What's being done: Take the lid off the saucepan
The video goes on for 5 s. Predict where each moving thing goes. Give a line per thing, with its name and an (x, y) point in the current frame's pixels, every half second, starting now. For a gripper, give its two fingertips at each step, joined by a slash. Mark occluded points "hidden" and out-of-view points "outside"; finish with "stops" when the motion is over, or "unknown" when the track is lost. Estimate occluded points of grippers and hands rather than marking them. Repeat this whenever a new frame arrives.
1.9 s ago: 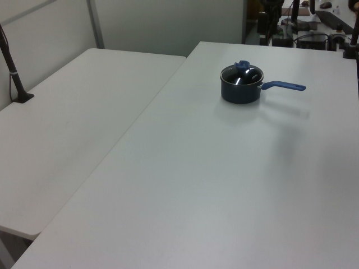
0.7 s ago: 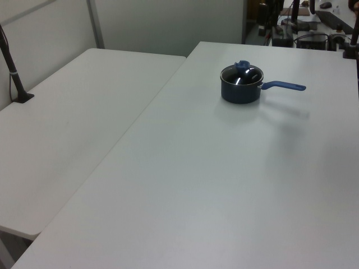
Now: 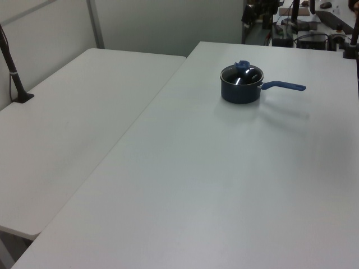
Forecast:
gripper: (264, 28)/(247, 34) (261, 36)/(243, 42) (255, 55)/(238, 61) (249, 55)/(232, 60) (246, 65)/(229, 70) (246, 65)/(229, 70) (248, 53)/(230, 57) (247, 53)/(230, 58) (248, 56)/(231, 62) (248, 61)/(232, 67) (248, 64)/(232, 69)

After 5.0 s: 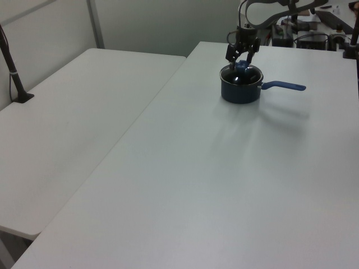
glass lid with blue knob: (241, 73) (239, 75) (238, 75) (242, 71) (245, 68) (243, 67) (241, 72) (240, 82) (240, 91) (235, 114) (233, 126)
gripper: (248, 64)/(232, 69) (246, 66)/(233, 71) (245, 67)/(234, 72) (246, 65)/(235, 70) (251, 59)/(242, 65) (249, 57)/(240, 63) (247, 62)/(238, 69) (245, 70)/(235, 78) (246, 80)/(235, 89) (241, 99)/(230, 107) (238, 116)/(226, 124)

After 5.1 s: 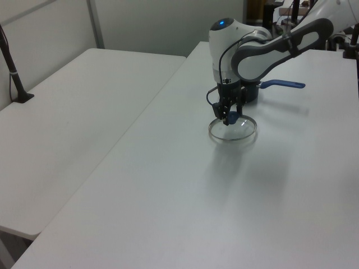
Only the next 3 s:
gripper: (239, 116)/(226, 125) (239, 118)/(227, 127) (239, 119)/(227, 128) (241, 115)/(223, 128) (252, 77)/(237, 89) (275, 34)/(264, 43) (278, 35)/(267, 44)

